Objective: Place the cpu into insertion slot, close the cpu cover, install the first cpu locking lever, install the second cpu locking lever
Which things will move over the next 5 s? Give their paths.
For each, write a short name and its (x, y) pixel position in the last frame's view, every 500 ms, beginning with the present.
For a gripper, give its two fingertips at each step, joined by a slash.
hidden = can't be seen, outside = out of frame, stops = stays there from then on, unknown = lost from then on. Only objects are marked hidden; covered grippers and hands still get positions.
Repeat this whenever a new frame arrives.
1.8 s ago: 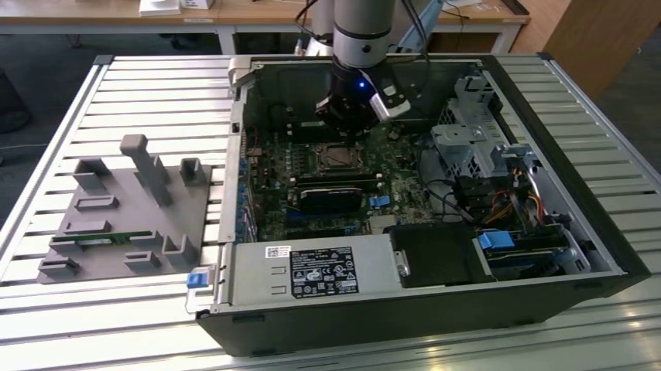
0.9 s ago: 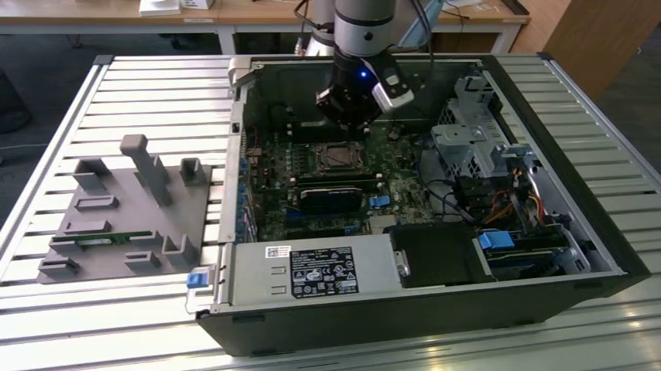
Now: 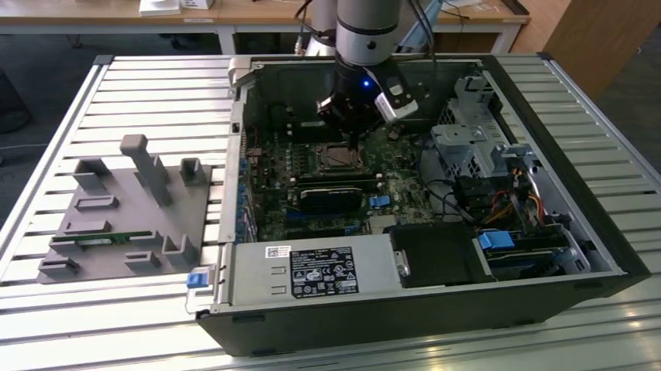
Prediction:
gripper: (352, 152)/(351, 152) (353, 156)/(352, 156) (354, 158)/(353, 158) (355, 163)/(354, 163) (355, 165)/(354, 165) (351, 166)/(350, 166) (347, 167)/(347, 167) (341, 168)/(340, 168) (337, 168)/(336, 168) stops

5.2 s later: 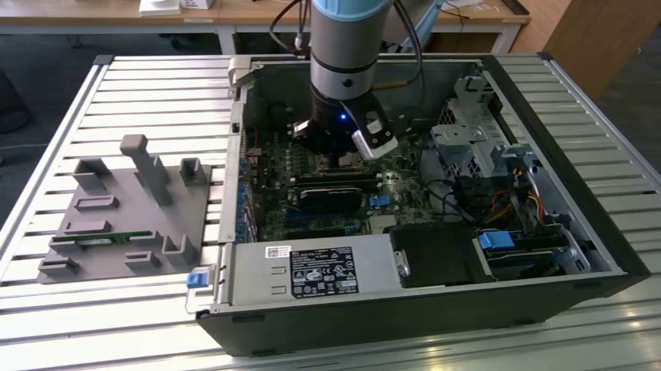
gripper: (333, 170)/(333, 170) (332, 171)/(331, 171) (331, 174)/(330, 174) (331, 175)/(330, 175) (328, 176)/(328, 176) (325, 176)/(324, 176) stops

